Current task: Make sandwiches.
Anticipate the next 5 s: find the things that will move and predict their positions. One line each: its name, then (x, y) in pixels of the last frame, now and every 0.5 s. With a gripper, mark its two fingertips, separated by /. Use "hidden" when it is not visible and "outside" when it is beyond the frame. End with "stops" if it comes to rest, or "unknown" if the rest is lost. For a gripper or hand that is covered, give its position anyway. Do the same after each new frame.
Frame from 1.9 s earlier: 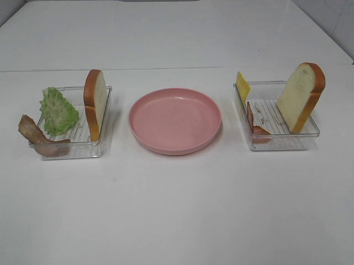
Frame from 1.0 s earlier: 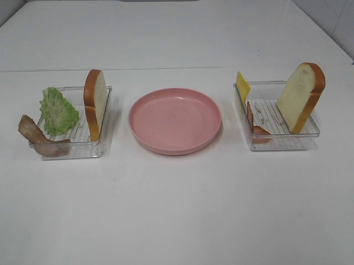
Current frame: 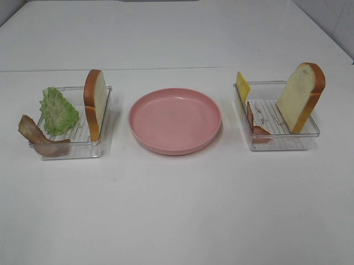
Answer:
white bread slice: (96, 105) (96, 105) (96, 105) (96, 105) (96, 105) (96, 105) (96, 105) (96, 105) (94, 103) (118, 76) (160, 71)
left gripper: outside outside outside outside outside (61, 61)/(105, 63) (76, 75)/(119, 81) (81, 93)/(119, 100) (85, 93)/(104, 96) (108, 66)/(124, 66) (149, 63)/(163, 59)

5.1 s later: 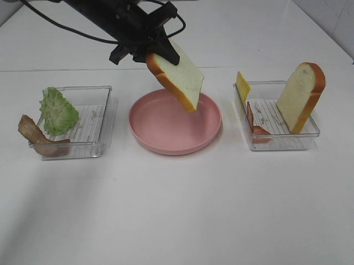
white bread slice: (175, 75) (180, 103) (184, 110) (180, 113) (177, 116) (176, 118) (174, 120) stops
left gripper: (164, 70)/(178, 64) (170, 97)/(182, 91) (176, 102)/(188, 96) (165, 111)/(193, 101) (144, 93)/(177, 86) (121, 69)/(156, 65) (98, 44)/(136, 45) (46, 38)/(87, 37) (8, 82)/(50, 81) (21, 107)/(58, 107) (41, 100)/(68, 98)

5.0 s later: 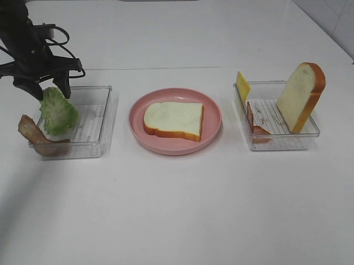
green lettuce leaf: (58, 112) (59, 112) (59, 109) (97, 79) (163, 61) (200, 75) (192, 101) (177, 110) (174, 112) (171, 113) (170, 113)
left gripper: (41, 100)/(68, 98) (44, 100)/(58, 101) (48, 97)/(51, 97) (90, 65)/(94, 65) (154, 52)/(158, 50) (194, 67)/(197, 65) (182, 92)/(185, 90) (160, 101)/(171, 100) (141, 96)/(164, 97) (118, 81)/(150, 87) (65, 81)/(93, 85)

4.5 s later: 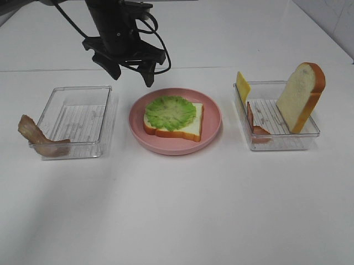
brown bacon strip: (41, 139) (41, 139) (41, 139) (41, 139) (41, 139) (44, 138) (48, 134) (53, 131) (91, 85) (153, 79) (188, 91)
left gripper: (116, 79)/(149, 87) (62, 81)/(89, 85) (7, 83)/(30, 83) (1, 118)/(18, 117) (8, 127)/(33, 125) (19, 129)/(44, 126) (34, 123)/(49, 121) (48, 117)/(54, 115) (87, 72)/(90, 69) (150, 67)/(153, 64) (185, 80)/(188, 77)

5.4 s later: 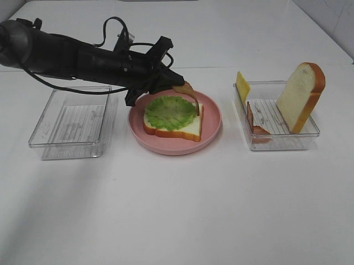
brown bacon strip: (189, 94) (179, 101) (173, 114) stops
left gripper: (181, 86)/(184, 82) (167, 92)/(172, 87) (146, 94)/(171, 76) (99, 62)/(134, 54) outside outside outside outside outside outside outside

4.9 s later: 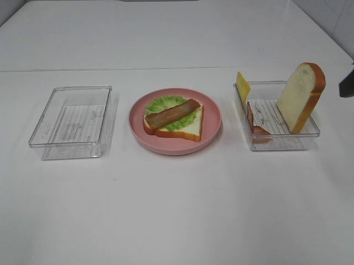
reddish bacon strip: (256, 126) (256, 126) (256, 126) (256, 126) (257, 126) (255, 114) (238, 89) (197, 64) (153, 66) (145, 88) (159, 97)
right gripper: (341, 96)/(353, 108) (287, 76)/(324, 85) (244, 90)/(278, 91) (240, 106)/(266, 106) (243, 115)/(256, 116) (249, 104)/(253, 105) (240, 77)/(243, 78) (200, 46)/(202, 49) (155, 42)/(157, 46) (145, 69)/(147, 73) (169, 90)/(171, 93)

